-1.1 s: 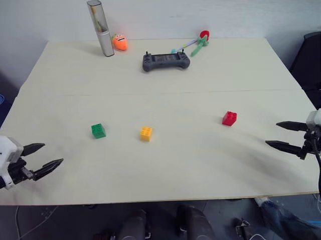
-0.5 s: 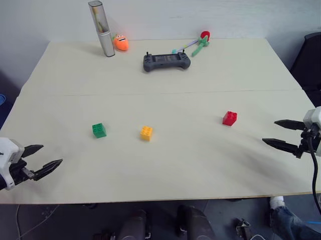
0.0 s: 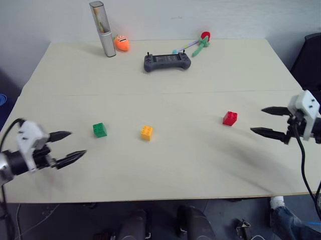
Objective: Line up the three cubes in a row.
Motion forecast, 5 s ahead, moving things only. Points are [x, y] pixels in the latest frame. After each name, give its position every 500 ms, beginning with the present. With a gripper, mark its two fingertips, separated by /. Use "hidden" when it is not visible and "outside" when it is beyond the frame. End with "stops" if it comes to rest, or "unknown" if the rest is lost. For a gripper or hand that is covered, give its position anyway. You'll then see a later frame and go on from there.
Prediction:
red toy brick: [230, 119] [230, 119] [225, 137] [218, 167] [211, 183] [207, 179] stops
green toy brick: [99, 130] hidden hidden hidden [104, 128] [104, 128] [104, 128] [104, 128] [104, 127] [104, 127] [138, 158]
left gripper: [72, 133]/[87, 151] [124, 127]/[129, 153] [140, 132]/[142, 160] [147, 143]/[144, 173] [150, 152]/[146, 183] [141, 153]/[139, 182] [105, 136]/[117, 154] [91, 127]/[110, 134] [95, 127]/[114, 130] [97, 125]/[113, 127] [139, 153]/[145, 166]
right gripper: [261, 110]/[250, 128] [236, 110]/[228, 127] [226, 130]/[220, 146] [215, 160]/[214, 176] [206, 176]/[208, 191] [203, 164]/[205, 183] [208, 132]/[208, 159] [207, 125]/[204, 151] [205, 128]/[202, 154] [205, 131]/[202, 158] [210, 157]/[216, 187]

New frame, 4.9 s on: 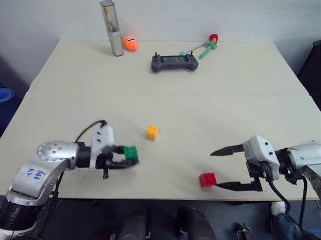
green toy brick: [131, 154] [166, 176] [169, 176] [171, 178] [168, 180] stops
yellow toy brick: [151, 132] [151, 132] [151, 132] [151, 132] [151, 132] [152, 132] [152, 132] [153, 132] [150, 132] [141, 134] [123, 175]
left gripper: [132, 149]/[139, 161] [169, 170]/[170, 185] [170, 171]/[174, 185] [174, 171]/[177, 188] [168, 171]/[169, 193] [142, 166]/[144, 190] [146, 150]/[153, 168] [149, 134]/[162, 145] [150, 128]/[162, 136] [141, 128]/[150, 137] [133, 171]/[129, 184]
right gripper: [210, 155]/[215, 185] [214, 164]/[220, 195] [215, 166]/[221, 196] [215, 165]/[220, 195] [214, 161]/[218, 191] [213, 151]/[216, 180] [214, 147]/[215, 175] [214, 143]/[213, 170] [214, 142]/[212, 169] [213, 144]/[212, 172] [216, 161]/[221, 191]

